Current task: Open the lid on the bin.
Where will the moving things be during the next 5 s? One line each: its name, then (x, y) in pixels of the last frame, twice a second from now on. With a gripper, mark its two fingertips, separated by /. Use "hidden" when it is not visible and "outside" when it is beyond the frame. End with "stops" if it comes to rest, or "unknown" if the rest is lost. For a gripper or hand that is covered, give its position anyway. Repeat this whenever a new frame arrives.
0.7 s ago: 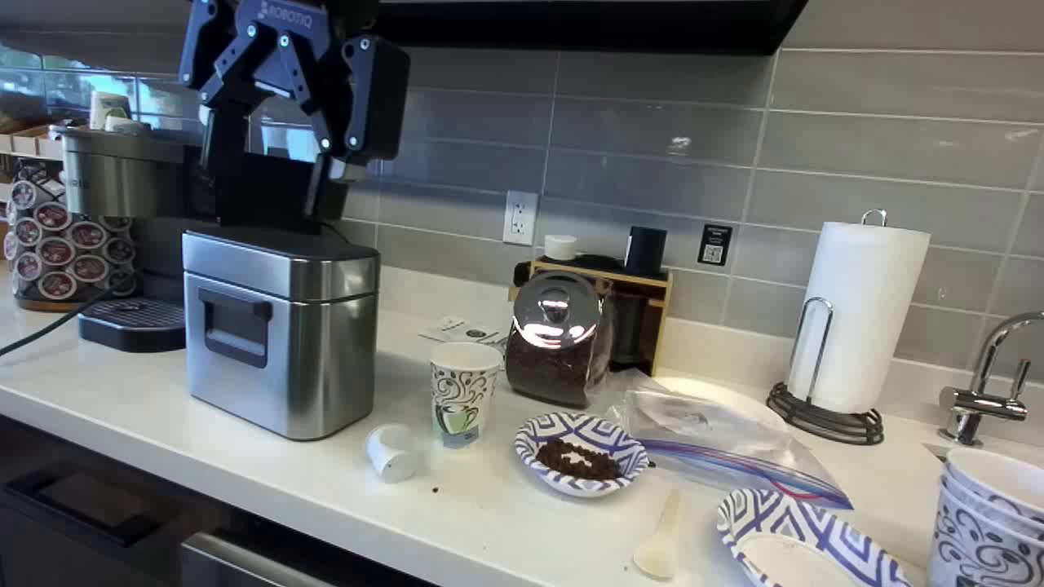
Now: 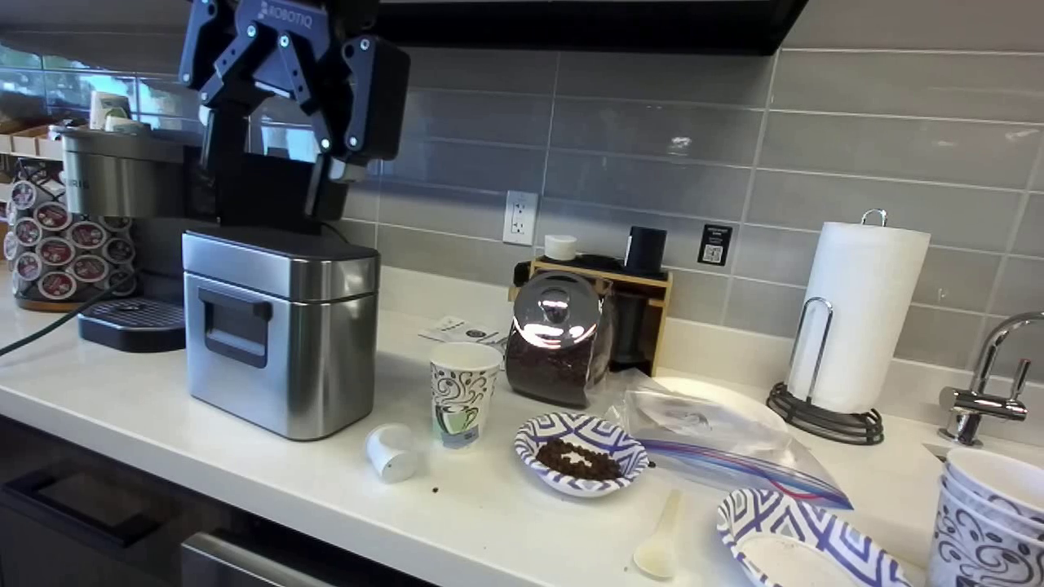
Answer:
gripper: (322, 219)/(225, 176) (385, 213)/(275, 167) (445, 238)/(359, 197) (405, 249)/(339, 208) (392, 241)/(334, 206) (357, 243)/(304, 203) (340, 245)/(290, 201) (335, 245)/(288, 198) (333, 243)/(289, 191) (321, 232)/(279, 174) (309, 223)/(270, 161)

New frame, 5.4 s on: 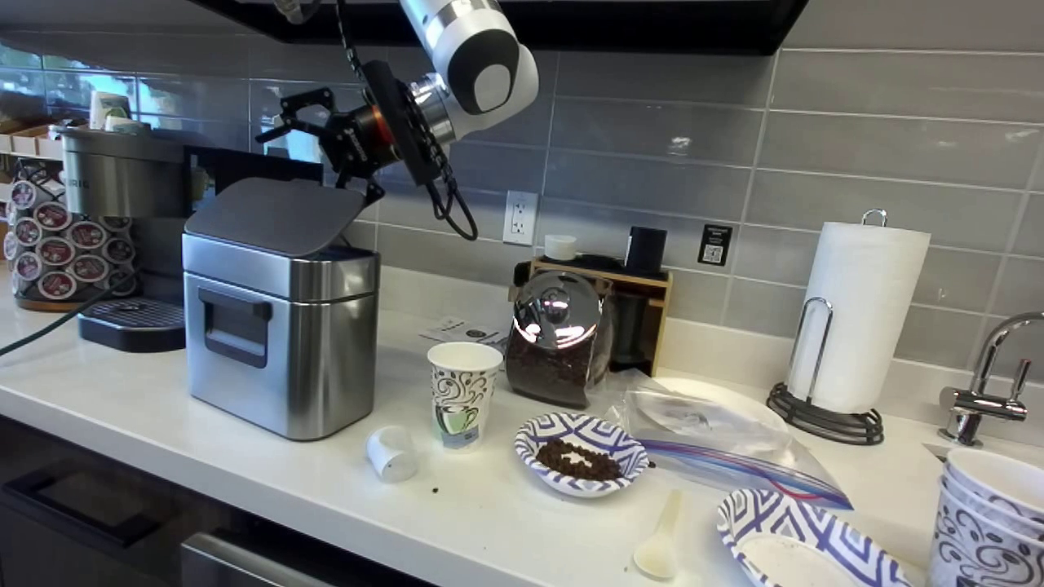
gray bin lid: (274, 217) (269, 210) (253, 200) (231, 196) stops
gripper: (300, 211)/(260, 146) (288, 200)/(242, 131) (271, 185)/(217, 111) (242, 175)/(179, 93) (230, 174)/(162, 89) (267, 181)/(189, 118) (298, 163)/(215, 120) (298, 122)/(217, 82) (287, 88)/(220, 60) (239, 57)/(180, 44) (246, 43)/(179, 38)

